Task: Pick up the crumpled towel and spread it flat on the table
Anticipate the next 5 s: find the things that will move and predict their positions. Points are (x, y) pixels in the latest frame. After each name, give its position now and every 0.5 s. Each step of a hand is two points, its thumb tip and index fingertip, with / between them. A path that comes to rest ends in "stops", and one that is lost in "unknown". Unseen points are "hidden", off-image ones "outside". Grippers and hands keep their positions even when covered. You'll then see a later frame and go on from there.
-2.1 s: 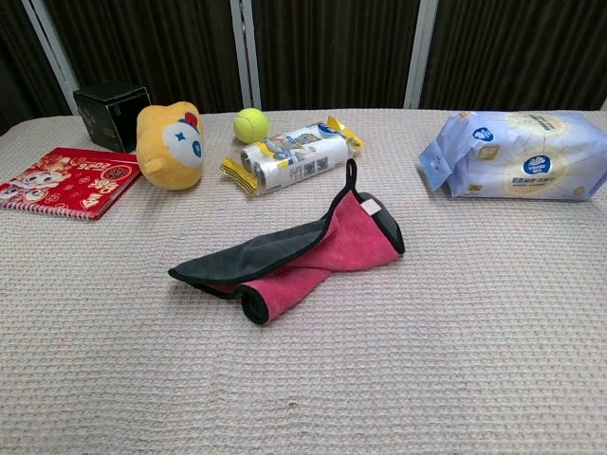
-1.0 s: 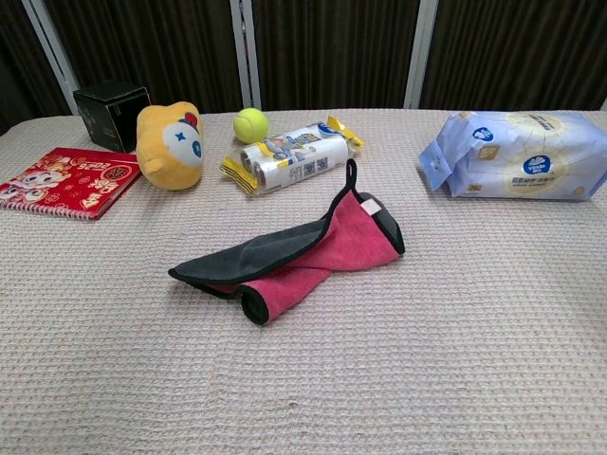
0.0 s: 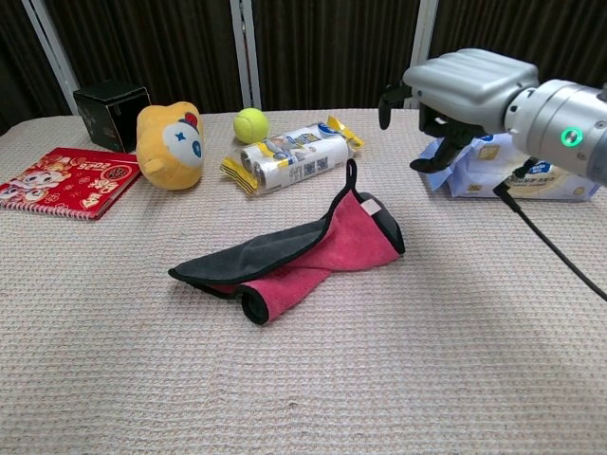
pink and grey towel: (300, 252) (300, 252) (300, 252) (300, 252) (300, 252) (300, 252) (301, 252) (302, 249) (309, 231) (316, 203) (318, 178)
right robot hand: (412, 165)/(384, 128) (375, 170)/(352, 141) (357, 185)/(324, 148) (361, 189)/(337, 162) (363, 189)/(349, 173) (363, 187)/(355, 176) (358, 180)/(354, 177) (364, 166)/(360, 169) (382, 119)/(376, 125) (396, 52)/(389, 60) (392, 0)/(384, 6)

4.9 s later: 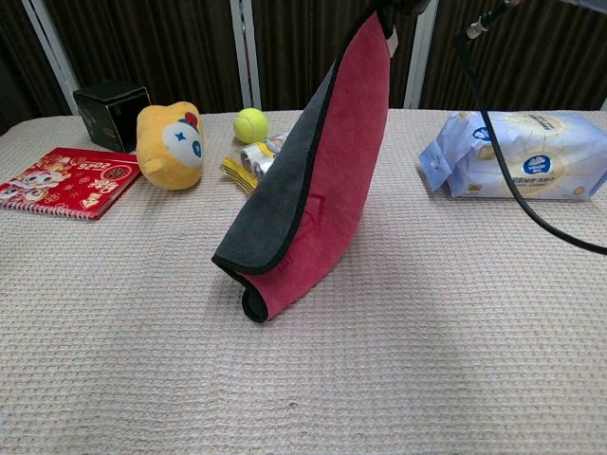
pink and grey towel: (316, 183) (324, 159) (314, 164) (312, 166) (313, 165) (318, 165) (320, 165) (323, 167) (325, 165) (319, 131) (338, 95)
left robot hand: outside (16, 246)/(43, 132) (102, 223)/(120, 123) (175, 206)/(178, 147) (226, 203)/(229, 172) (243, 202)/(240, 179) (243, 206)/(238, 187) (241, 202)/(236, 191) (240, 161)/(236, 153) (231, 78)/(230, 69) (231, 15)/(230, 12)

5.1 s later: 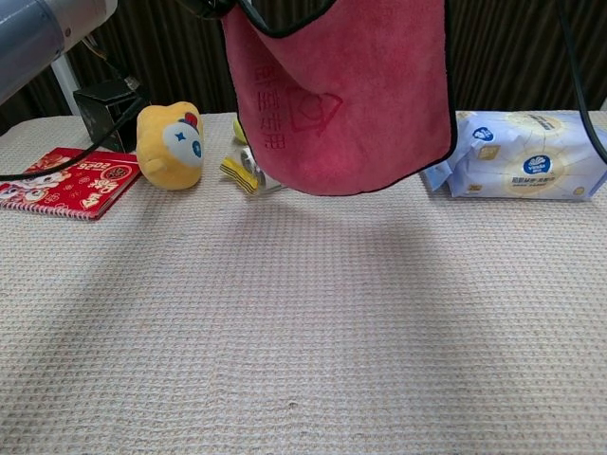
pink and grey towel: (341, 87) (335, 83) (333, 85) (341, 91) (350, 99) (362, 114) (367, 145) (369, 174) (367, 204) (365, 231) (367, 250)
left robot hand: (231, 3)/(230, 0) (209, 1)/(204, 0) (200, 7)/(194, 2) (214, 23)/(206, 11) (231, 43)/(225, 29) (233, 77)/(227, 64) (221, 122)/(214, 110) (211, 154)/(204, 144) (197, 188)/(190, 179) (190, 221)/(184, 212) (187, 254)/(184, 244)
right robot hand: outside outside outside outside outside outside (573, 21)/(561, 32) (575, 71)/(565, 81) (573, 122)/(564, 131) (571, 160)/(561, 171) (576, 191)/(567, 202)

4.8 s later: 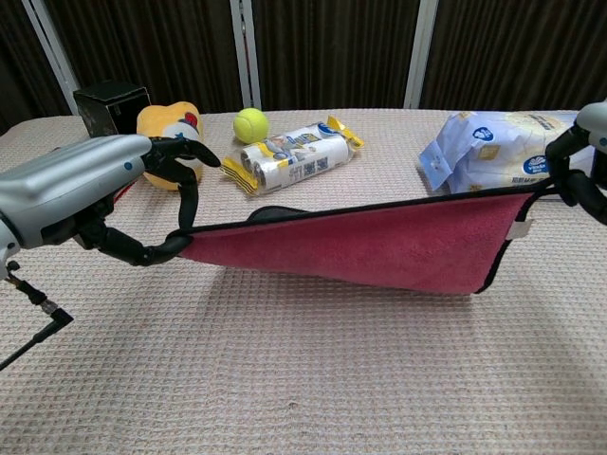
pink and grey towel: (365, 244) (370, 258) (371, 274) (365, 285) (365, 285) (365, 285) (365, 285) (365, 285) (362, 289) (364, 299) (364, 308)
left robot hand: (191, 239)/(185, 229) (181, 276)/(181, 266) (174, 304)/(180, 293) (173, 319)/(199, 284) (173, 301)/(233, 253) (189, 310)/(269, 287) (223, 344)/(302, 328) (268, 376)/(341, 356) (246, 385)/(319, 373) (207, 395)/(286, 383) (183, 404)/(267, 392)
right robot hand: (572, 177)/(562, 188) (581, 213)/(573, 223) (595, 244)/(578, 247) (605, 272)/(560, 216) (605, 242)/(569, 152) outside outside outside outside outside outside

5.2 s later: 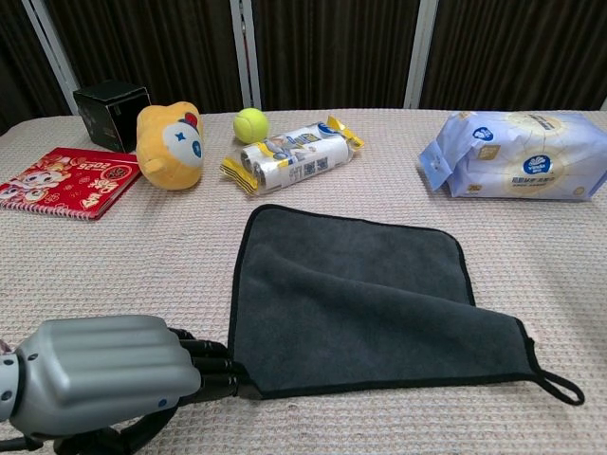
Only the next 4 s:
pink and grey towel: (364, 311) (359, 317) (354, 325) (346, 331) (341, 334) stops
left robot hand: (175, 407)/(260, 395) (147, 416)/(239, 406) (122, 421)/(218, 411) (96, 425)/(196, 413) (80, 438)/(186, 409) (65, 439)/(183, 361) (41, 405)/(158, 271) (0, 275)/(35, 153) outside

